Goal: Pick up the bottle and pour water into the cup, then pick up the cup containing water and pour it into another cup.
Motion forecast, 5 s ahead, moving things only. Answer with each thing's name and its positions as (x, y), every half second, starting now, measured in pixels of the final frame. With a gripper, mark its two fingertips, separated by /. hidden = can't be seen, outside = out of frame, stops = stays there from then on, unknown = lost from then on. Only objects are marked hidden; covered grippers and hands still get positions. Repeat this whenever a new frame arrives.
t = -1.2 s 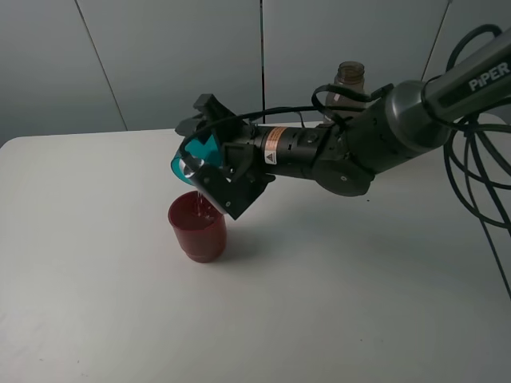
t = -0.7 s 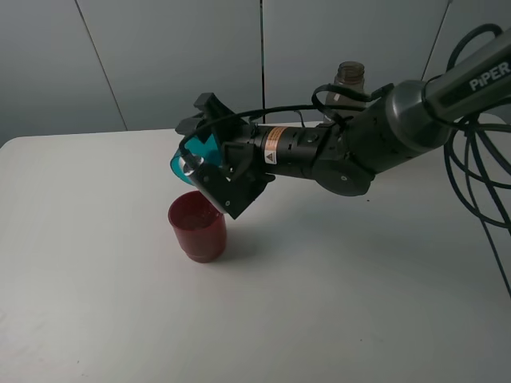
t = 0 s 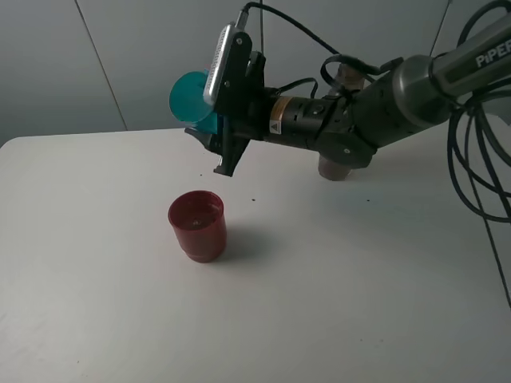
teal translucent cup: (200, 105) (237, 118) (240, 148) (243, 159) (245, 162) (247, 164) stops
black robot gripper: (186, 130)/(216, 98) (216, 140)/(248, 117) (222, 165)/(251, 144) (224, 175)/(255, 153) (226, 152)/(253, 134) (227, 128)/(250, 114) (228, 108)/(248, 97) outside outside outside outside

